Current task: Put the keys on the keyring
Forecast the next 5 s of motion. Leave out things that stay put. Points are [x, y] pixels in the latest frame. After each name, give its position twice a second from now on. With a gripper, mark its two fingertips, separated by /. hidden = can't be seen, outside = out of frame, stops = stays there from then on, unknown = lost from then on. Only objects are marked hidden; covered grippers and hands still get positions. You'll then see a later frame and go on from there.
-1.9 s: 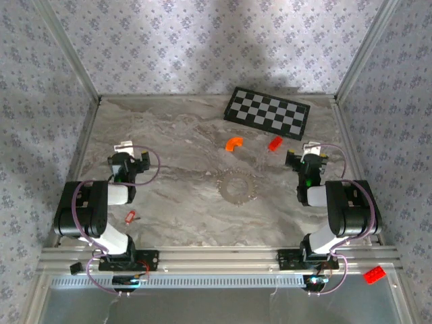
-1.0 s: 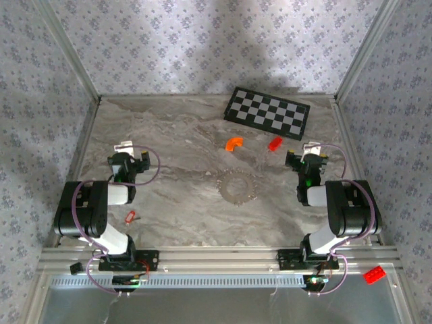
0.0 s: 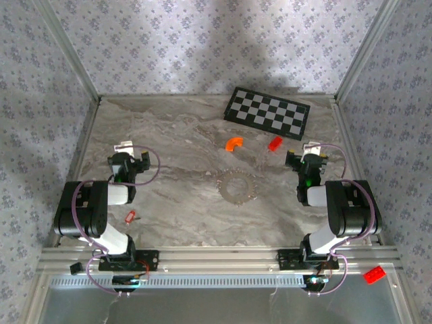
robot's left gripper: [118, 156]/[141, 152] [118, 156]/[141, 152] [118, 156]/[141, 152] [118, 156]/[141, 152] [117, 153]/[141, 150] [122, 151]/[147, 148] [150, 163]/[172, 160] [173, 176]/[191, 175] [190, 174]/[206, 174] [199, 174]/[214, 172] [204, 176]/[216, 173]
robot's right gripper: [294, 151]/[318, 155] [294, 151]/[318, 155] [294, 151]/[318, 155] [294, 151]/[318, 155] [295, 150]/[319, 154] [290, 147]/[316, 149] [267, 155]/[293, 155] [258, 166]/[282, 165] [249, 177]/[272, 175] stops

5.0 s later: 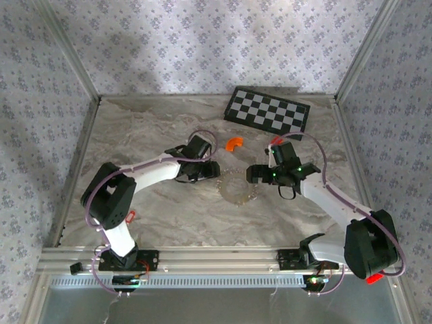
key with red tag: [131, 217] [131, 217] [131, 217] [131, 217] [131, 217] [131, 217] hidden hidden hidden hidden [196, 192]
robot's left gripper: [204, 176]/[216, 173] [210, 180]/[219, 177] [215, 181]/[222, 179] [187, 179]/[201, 175] [135, 212]/[156, 197] [127, 213]/[147, 197] [133, 216]/[153, 201] [166, 196]/[186, 185] [197, 188]/[216, 181] [192, 177]/[208, 173] [205, 179]/[212, 178]
robot's right gripper: [250, 175]/[272, 176] [252, 176]/[273, 177] [255, 176]/[276, 178] [254, 175]/[274, 177] [250, 174]/[270, 175] [250, 174]/[270, 175] [254, 167]/[274, 168] [259, 165]/[280, 166] [266, 160]/[287, 163] [253, 162]/[276, 163] [252, 163]/[275, 166]

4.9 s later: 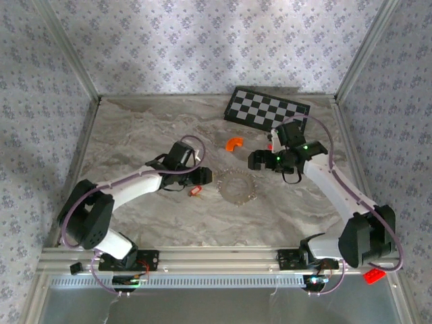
metal ring disc with keyrings: [237, 187] [237, 187] [237, 187] [237, 187] [237, 187] [237, 187] [238, 188] [235, 186] [229, 181] [223, 177] [234, 173]
robot's left gripper: [202, 179]/[211, 178] [208, 180]/[214, 178] [211, 178]/[217, 177] [212, 179]/[217, 177] [216, 179]/[219, 178] [217, 179]/[219, 178] [221, 175]/[221, 175] [222, 173]/[223, 173] [217, 163]/[217, 163] [216, 154]/[216, 154] [220, 143]/[220, 143]
robot's right gripper: [251, 165]/[274, 167] [250, 164]/[272, 167] [252, 168]/[274, 170] [254, 168]/[276, 171] [255, 167]/[277, 170] [257, 166]/[279, 169] [257, 165]/[279, 168] [260, 161]/[282, 164] [261, 156]/[282, 157] [251, 151]/[261, 144] [248, 153]/[251, 145]

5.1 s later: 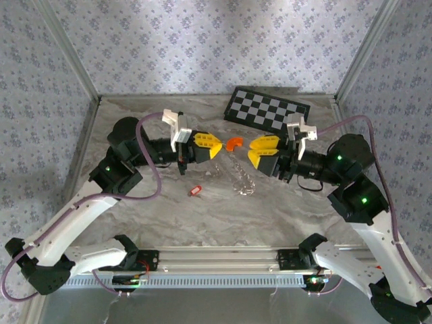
metal ring disc with keyrings: [238, 173] [229, 164] [224, 165] [217, 168] [213, 174] [216, 177] [216, 176] [220, 177] [221, 178] [217, 180] [214, 180]
robot's left gripper: [221, 143]/[221, 143] [219, 142]/[219, 142] [217, 142]/[217, 142] [218, 142]/[218, 142] [219, 144]/[220, 144] [220, 146]/[220, 146] [220, 147]/[220, 147] [221, 149]/[221, 149] [219, 150]/[219, 150] stops
robot's right gripper: [248, 152]/[250, 144] [242, 149]/[244, 143] [231, 155]/[233, 149] [223, 158]/[224, 152] [221, 158]/[223, 148] [225, 161]/[228, 149] [224, 160]/[228, 149] [224, 157]/[226, 148] [225, 161]/[228, 148] [220, 162]/[222, 152] [220, 158]/[220, 157]

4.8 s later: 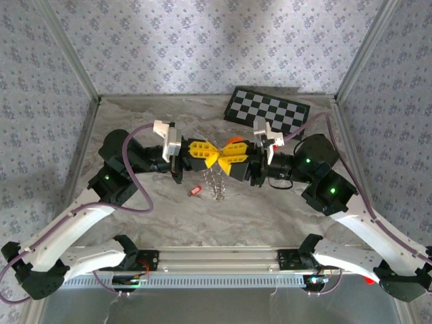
metal ring disc with keyrings: [215, 180] [213, 180] [211, 181] [212, 183] [213, 187] [215, 187] [220, 184] [222, 184] [215, 188] [213, 193] [217, 196]
robot's left gripper: [218, 152]/[218, 152] [217, 153]/[217, 153] [216, 155]/[216, 155] [214, 156]/[214, 156] [214, 156]/[214, 157] [213, 157]/[213, 157] [209, 151]/[211, 161] [200, 164]/[202, 175] [207, 162]/[209, 173] [209, 165]/[210, 173] [211, 168]/[212, 174]
robot's right gripper: [219, 161]/[220, 154] [219, 159]/[219, 158] [220, 162]/[220, 161] [218, 165]/[220, 156] [219, 160]/[219, 158] [217, 160]/[217, 159] [221, 159]/[221, 159] [222, 163]/[222, 163] [220, 170]/[220, 170] [216, 174]/[216, 174] [215, 176]/[215, 176]

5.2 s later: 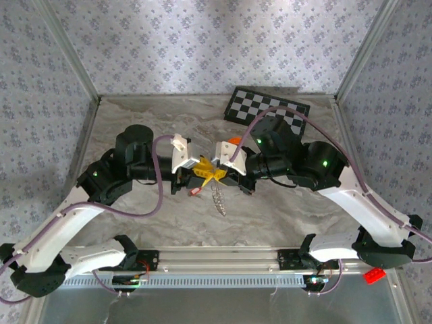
metal ring disc with keyrings: [218, 196] [211, 193] [210, 193] [217, 195] [217, 194] [215, 194] [208, 194] [212, 192] [211, 194] [214, 195] [209, 198]
robot's left gripper: [212, 168]/[212, 174] [212, 166]/[213, 172] [213, 169]/[213, 171] [215, 170]/[215, 170] [210, 165]/[210, 165] [209, 169]/[209, 169] [209, 169]/[209, 169] [209, 168]/[209, 168] [207, 166]/[207, 171] [204, 169]/[204, 178] [207, 167]/[207, 177]
robot's right gripper: [215, 176]/[215, 176] [217, 173]/[217, 173] [217, 173]/[217, 173] [218, 176]/[219, 169] [227, 184]/[234, 162] [219, 179]/[221, 167] [215, 179]/[217, 167] [214, 173]/[215, 169] [214, 172]/[214, 172] [216, 175]/[216, 174] [213, 178]/[213, 178]

